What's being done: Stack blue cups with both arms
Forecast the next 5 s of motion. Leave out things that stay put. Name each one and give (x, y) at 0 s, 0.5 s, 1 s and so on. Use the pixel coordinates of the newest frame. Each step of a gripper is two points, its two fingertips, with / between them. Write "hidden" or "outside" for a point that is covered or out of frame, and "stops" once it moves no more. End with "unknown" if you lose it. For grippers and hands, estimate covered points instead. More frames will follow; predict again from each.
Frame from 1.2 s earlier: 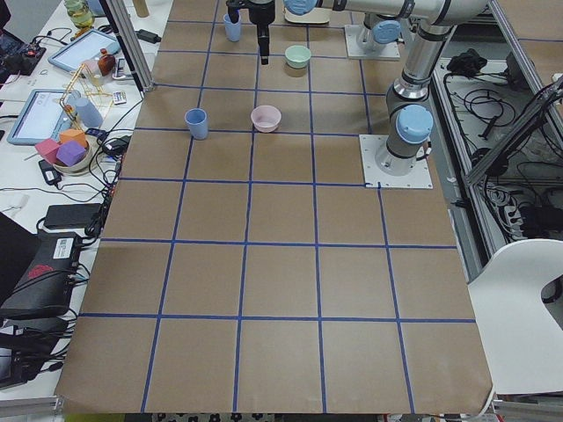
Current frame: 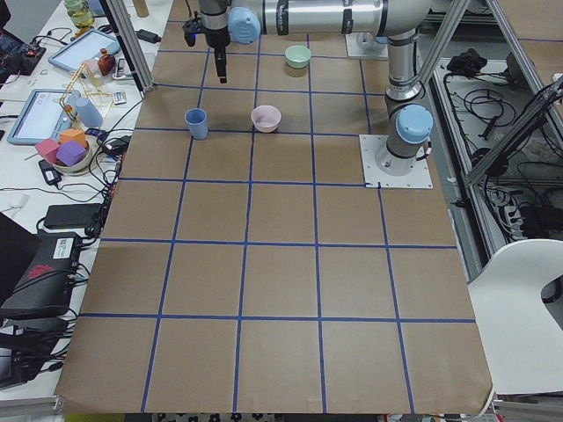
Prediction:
blue cup: (196, 124) (196, 124) (196, 124) (207, 106) (224, 85) (245, 79) (255, 76) stops
right gripper: (223, 83)/(223, 78) (213, 99)/(212, 95) (202, 116)/(202, 111) (208, 102)/(208, 97) (223, 79)/(223, 75) (244, 73)/(243, 69) (256, 68)/(255, 64) (259, 64)/(258, 60) (263, 60)/(262, 56) (265, 62)/(264, 58) (266, 67)/(265, 63)
left gripper: outside outside outside outside outside outside outside outside (231, 18)/(231, 15) (234, 22)/(234, 18) (239, 27)/(239, 24)

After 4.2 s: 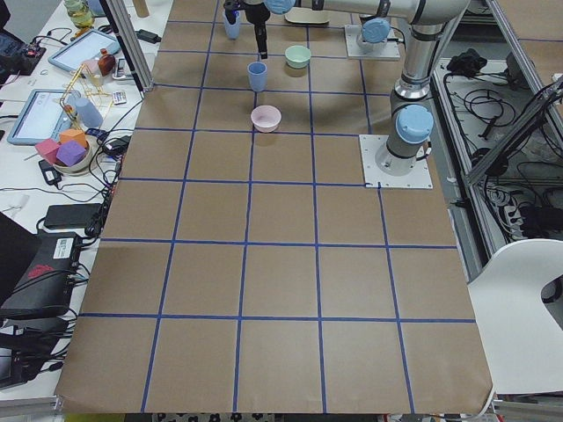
blue cup: (231, 25) (236, 31) (241, 37) (244, 40) hidden hidden (257, 57) (257, 61) (257, 65) stops
right gripper: (264, 59)/(263, 55) (265, 64)/(264, 60) (267, 70)/(266, 65) (262, 77)/(261, 73) (258, 78)/(258, 73) (266, 70)/(266, 66) (274, 62)/(274, 58) (274, 62)/(274, 57) (274, 62)/(274, 58) (272, 62)/(272, 58) (269, 61)/(269, 57)
left gripper: (231, 18)/(231, 15) (236, 24)/(236, 20) (241, 29)/(241, 26) (248, 34)/(248, 31) (253, 39)/(253, 35) (255, 44)/(255, 40) (257, 49)/(256, 44) outside outside outside outside

